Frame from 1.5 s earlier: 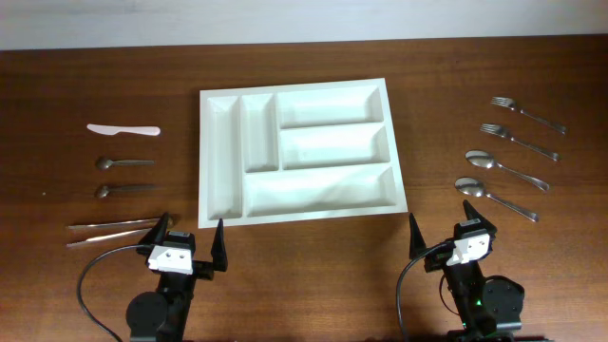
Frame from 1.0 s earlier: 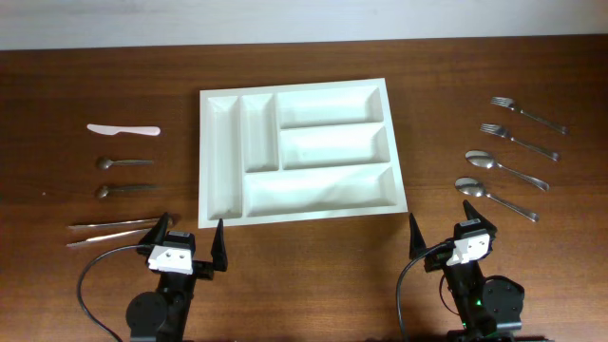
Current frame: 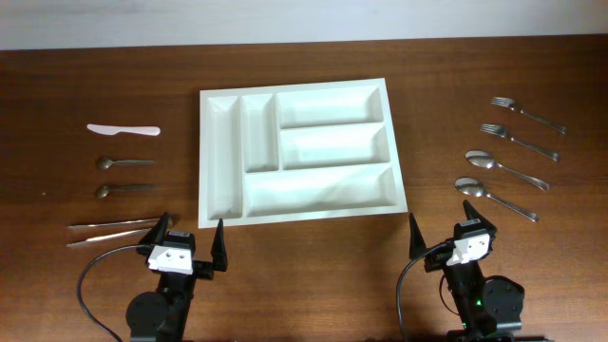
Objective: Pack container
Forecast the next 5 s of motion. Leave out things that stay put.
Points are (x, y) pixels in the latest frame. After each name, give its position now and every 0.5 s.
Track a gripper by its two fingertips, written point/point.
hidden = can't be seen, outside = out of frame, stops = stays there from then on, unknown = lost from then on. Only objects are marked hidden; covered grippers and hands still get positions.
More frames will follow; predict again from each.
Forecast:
robot's right gripper: (413, 215)/(462, 203) (413, 214)/(462, 203) (486, 200)/(547, 213) (461, 169)/(523, 170) (523, 174)/(549, 223) (530, 178)/(530, 228) (519, 201)/(511, 240) (525, 192)/(520, 232) (512, 193)/(500, 229) (515, 191)/(502, 227) (512, 196)/(501, 231)

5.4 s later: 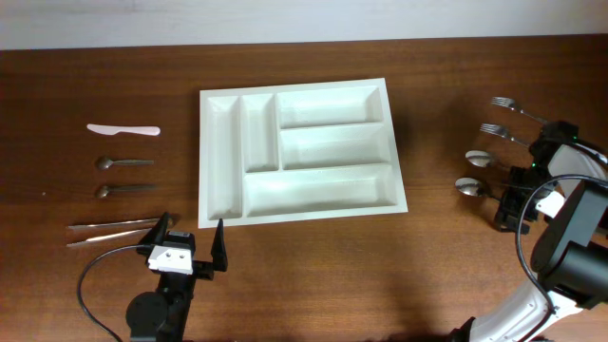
large metal spoon: (494, 199) (494, 199) (494, 199) (494, 199) (494, 198) (494, 197) (473, 172) (438, 131) (399, 100) (367, 106) (354, 105)
robot's right gripper: (511, 196)/(500, 230) (497, 185)/(489, 220) (496, 192)/(490, 213) (495, 196)/(491, 208) (494, 199)/(492, 206) (493, 201)/(493, 202) (510, 161)/(510, 161) (476, 87)/(477, 87) (382, 92)/(383, 92) (358, 103)/(358, 104) (351, 105)/(351, 105)

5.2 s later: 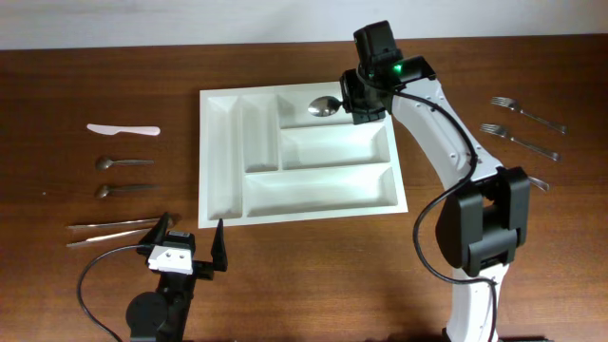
large metal spoon: (351, 103) (343, 106) (335, 110) (328, 114) stops
robot's right gripper: (346, 103)/(346, 103) (334, 113)/(334, 115) (333, 106)/(334, 114) (353, 73)/(361, 96) (490, 88)/(494, 131) (525, 126)/(525, 166) (521, 148)/(520, 185) (519, 147)/(517, 184) (514, 156)/(510, 191) stops

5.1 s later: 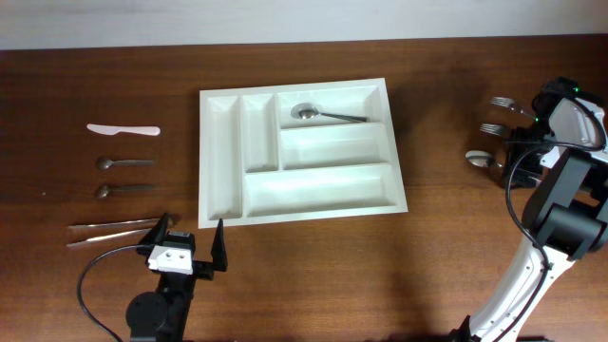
large metal spoon: (505, 170) (504, 170) (500, 167) (479, 141) stops
robot's right gripper: (513, 159)/(507, 188) (509, 172)/(508, 177) (502, 172)/(502, 172) (482, 120)/(482, 120) (453, 90)/(454, 111) (484, 90)/(481, 126) (485, 112)/(482, 145) (489, 116)/(486, 150) (486, 121)/(484, 154) (483, 126)/(482, 159) (480, 130)/(480, 162)

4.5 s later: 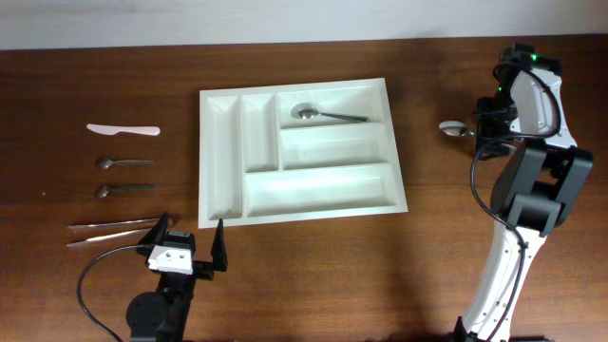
large metal spoon: (479, 138) (479, 138) (479, 138) (479, 138) (478, 143) (478, 138) (459, 113) (383, 85) (341, 103) (329, 114) (330, 113)
robot's right gripper: (483, 126)/(482, 159) (480, 130)/(480, 162) (479, 130)/(479, 162) (477, 133)/(477, 165) (476, 144)/(476, 153) (475, 149)/(475, 149) (476, 103)/(476, 103) (381, 81)/(381, 81) (324, 86)/(326, 91) (400, 74)/(417, 112) (514, 86)/(520, 127)

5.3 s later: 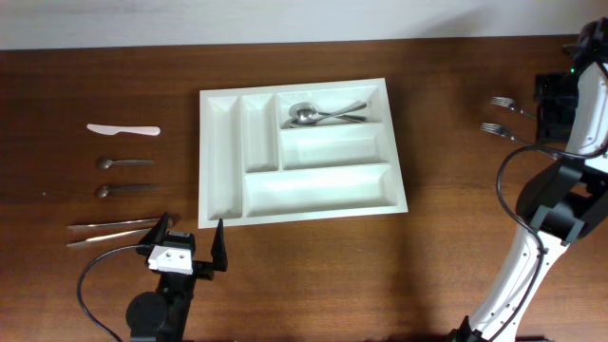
metal fork: (519, 142) (519, 142) (519, 142) (519, 142) (519, 142) (519, 142) (519, 142) (518, 143) (517, 149) (516, 149) (526, 102)
robot's right gripper: (538, 103)/(539, 143) (530, 125)/(528, 161) (539, 128)/(535, 164) (534, 135)/(530, 170) (532, 137)/(528, 171) (530, 138)/(523, 171) (528, 140)/(520, 172) (526, 147)/(522, 163) (524, 153)/(523, 157) (525, 150)/(525, 151) (535, 101)/(535, 101)

